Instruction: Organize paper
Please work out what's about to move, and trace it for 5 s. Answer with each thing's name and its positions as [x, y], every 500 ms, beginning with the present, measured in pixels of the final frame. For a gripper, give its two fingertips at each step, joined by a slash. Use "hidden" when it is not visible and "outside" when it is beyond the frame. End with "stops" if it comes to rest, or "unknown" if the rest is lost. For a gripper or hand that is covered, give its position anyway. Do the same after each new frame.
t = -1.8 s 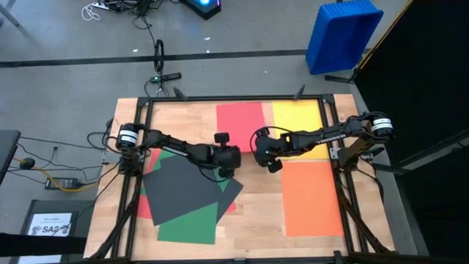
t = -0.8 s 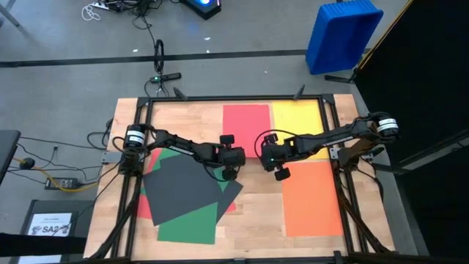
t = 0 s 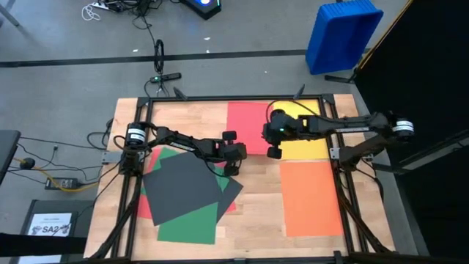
robot's left gripper: [239, 151]/[239, 151] [239, 151]/[239, 151] [238, 151]/[238, 151] [238, 150]/[238, 150] [240, 150]/[240, 150] [240, 150]/[240, 150] [236, 153]/[236, 155] [240, 148]/[240, 151] [236, 142]/[237, 145] [232, 142]/[233, 145] [232, 142]/[233, 145]
robot's right gripper: [262, 136]/[262, 135] [258, 140]/[258, 140] [258, 137]/[258, 137] [256, 140]/[256, 140] stops

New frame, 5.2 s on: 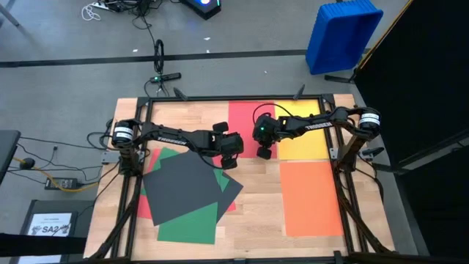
robot's left gripper: [232, 142]/[233, 145] [234, 134]/[235, 137] [235, 131]/[235, 132] [234, 135]/[235, 136] [233, 137]/[233, 137] [233, 138]/[234, 139] [234, 138]/[234, 138] [233, 136]/[233, 137] [233, 135]/[233, 136] [233, 135]/[233, 135] [235, 124]/[235, 125]
robot's right gripper: [258, 142]/[258, 142] [263, 145]/[263, 145] [265, 151]/[265, 151] [268, 147]/[268, 147] [268, 144]/[268, 144] [268, 139]/[268, 139] [267, 139]/[267, 139] [268, 140]/[268, 140] [269, 138]/[269, 138] [267, 135]/[267, 135] [266, 127]/[266, 127]

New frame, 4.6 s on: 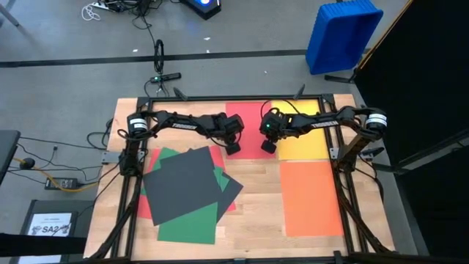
robot's left gripper: [233, 134]/[233, 135] [235, 124]/[235, 124] [220, 147]/[220, 148] [203, 160]/[203, 160] [204, 169]/[205, 170] [207, 179]/[208, 179] [211, 180]/[211, 181] stops
robot's right gripper: [267, 134]/[267, 134] [266, 126]/[266, 126] [251, 154]/[251, 154] [237, 191]/[237, 185] [231, 190]/[233, 181] [229, 187]/[231, 179] [230, 187]/[233, 180] [230, 194]/[232, 187] [227, 193]/[228, 186] [232, 193]/[233, 187] [231, 204]/[233, 197]

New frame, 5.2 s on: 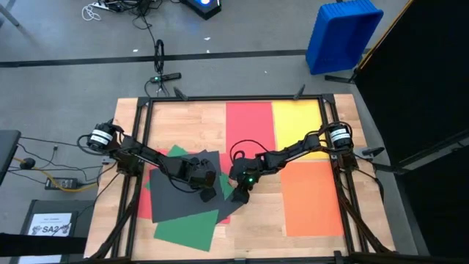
robot's right gripper: [232, 202]/[234, 195] [233, 195]/[235, 190] [230, 192]/[233, 187] [229, 192]/[232, 187] [231, 189]/[228, 182] [234, 187]/[230, 181] [236, 190]/[231, 186] [235, 189]/[231, 185] [233, 184]/[230, 181] [234, 187]/[231, 185] [233, 187]/[232, 185]

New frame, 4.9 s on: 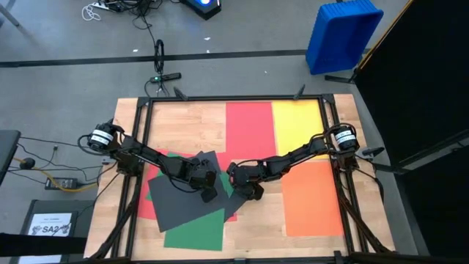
green paper sheet: [195, 216] [196, 216] [196, 216] [201, 219] stops

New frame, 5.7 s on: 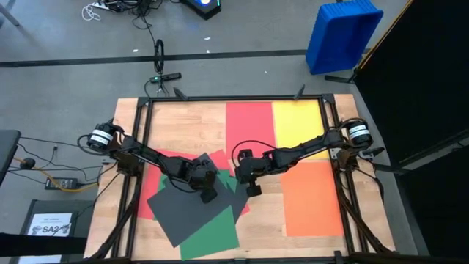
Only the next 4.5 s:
black paper sheet: [189, 202] [189, 203] [188, 203] [188, 203] [188, 203] [188, 203] [189, 197] [193, 183] [200, 184] [203, 189]
black paper sheet: [200, 193] [200, 193] [199, 194] [199, 194] [199, 194] [199, 193] [200, 189] [206, 180] [215, 183] [218, 188]
black paper sheet: [210, 197] [209, 197] [209, 197] [209, 197] [209, 197] [209, 197] [209, 195] [211, 189] [216, 194] [219, 199]
green paper sheet: [204, 221] [204, 222] [203, 222] [203, 222] [203, 222] [203, 222] [202, 218] [199, 207] [203, 212] [206, 218]
green paper sheet: [193, 198] [192, 198] [192, 199] [192, 199] [192, 199] [192, 198] [193, 194] [199, 182] [206, 182] [210, 187]
red paper sheet: [170, 186] [170, 186] [170, 186] [170, 186] [170, 186] [170, 184] [172, 175] [176, 156] stops
red paper sheet: [213, 191] [213, 191] [213, 192] [213, 192] [213, 192] [213, 192] [214, 189] [217, 185] [225, 190] [229, 195]
robot's left gripper: [211, 184]/[211, 185] [206, 168]/[206, 169] [198, 150]/[202, 156] [189, 151]/[193, 157] [176, 149]/[180, 155] [175, 150]/[178, 156] [177, 143]/[180, 149] [180, 124]/[184, 129] [172, 120]/[177, 125] [178, 114]/[183, 118]
robot's right gripper: [237, 176]/[237, 176] [239, 177]/[239, 177] [235, 174]/[235, 174] [250, 180]/[250, 180] [247, 182]/[247, 182] [233, 184]/[233, 184] [236, 190]/[236, 190] [238, 195]/[238, 195] [243, 209]/[243, 209] [243, 212]/[243, 212]

